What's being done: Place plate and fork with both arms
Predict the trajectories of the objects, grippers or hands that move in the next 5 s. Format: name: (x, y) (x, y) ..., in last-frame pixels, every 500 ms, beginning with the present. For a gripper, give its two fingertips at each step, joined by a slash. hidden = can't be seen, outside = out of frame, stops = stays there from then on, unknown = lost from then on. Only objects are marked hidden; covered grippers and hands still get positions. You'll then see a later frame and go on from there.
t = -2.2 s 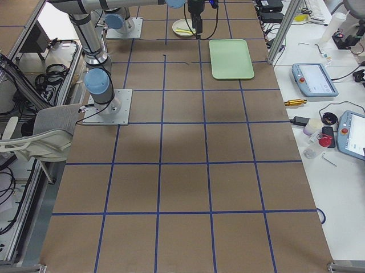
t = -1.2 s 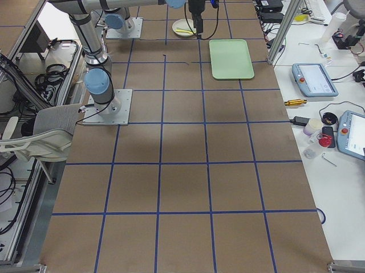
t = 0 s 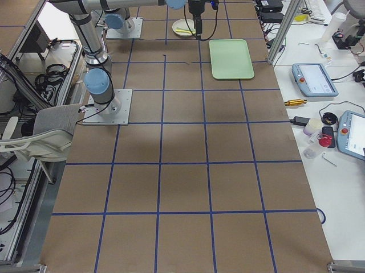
white round plate: (185, 27) (185, 27) (185, 27) (184, 27) (182, 27) (184, 26) (188, 25) (205, 31) (229, 43) (234, 50) (235, 53)
yellow plastic fork: (185, 31) (185, 31) (185, 31) (183, 30) (182, 30) (183, 29) (187, 28) (204, 35) (229, 47) (234, 54) (235, 57)
robot's left gripper: outside outside/(189, 0) (185, 7)/(185, 13) (180, 16)/(180, 21) (181, 21)/(181, 23) (183, 21)/(183, 21) (191, 16)/(191, 16) (209, 22)/(209, 22) (224, 38)/(225, 38) (227, 43)/(228, 43) (225, 46)/(226, 46)

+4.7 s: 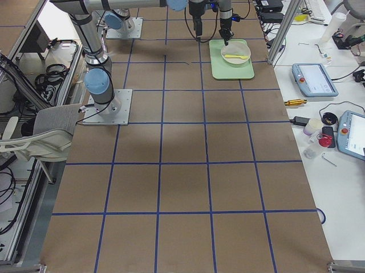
robot's left gripper: (227, 45)/(227, 45) (225, 46)/(225, 47) (221, 30)/(227, 33) outside/(220, 4) outside outside/(191, 3) stops
robot's right gripper: (196, 31)/(198, 41) (196, 31)/(198, 41) (196, 31)/(199, 40) (196, 31)/(199, 41) (197, 31)/(199, 41) (202, 31)/(205, 40) (223, 32)/(226, 41) (232, 43)/(231, 52) (231, 51)/(230, 58) (231, 53)/(230, 60) (230, 56)/(230, 60)

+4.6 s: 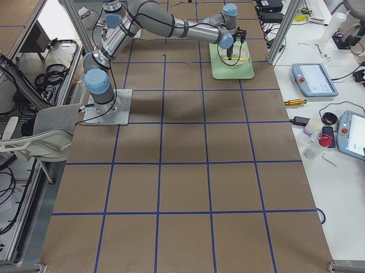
yellow plastic fork: (234, 59) (234, 59) (234, 60) (234, 60) (234, 60) (234, 60) (234, 61) (234, 60) (235, 59) (235, 64) (233, 68)
robot's right gripper: (231, 54)/(230, 60) (230, 56)/(230, 61) (230, 57)/(229, 62) (229, 59)/(229, 62) (229, 60)/(228, 63) (229, 61)/(229, 64) (230, 61)/(230, 63) (230, 61)/(229, 62) (232, 60)/(232, 61) (234, 68)/(234, 70) (228, 71)/(228, 72)

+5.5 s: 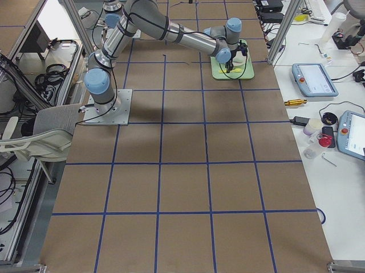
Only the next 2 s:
robot's right gripper: (227, 68)/(228, 72) (226, 51)/(229, 61) (209, 36)/(210, 47) (198, 33)/(200, 44) (195, 35)/(195, 46)

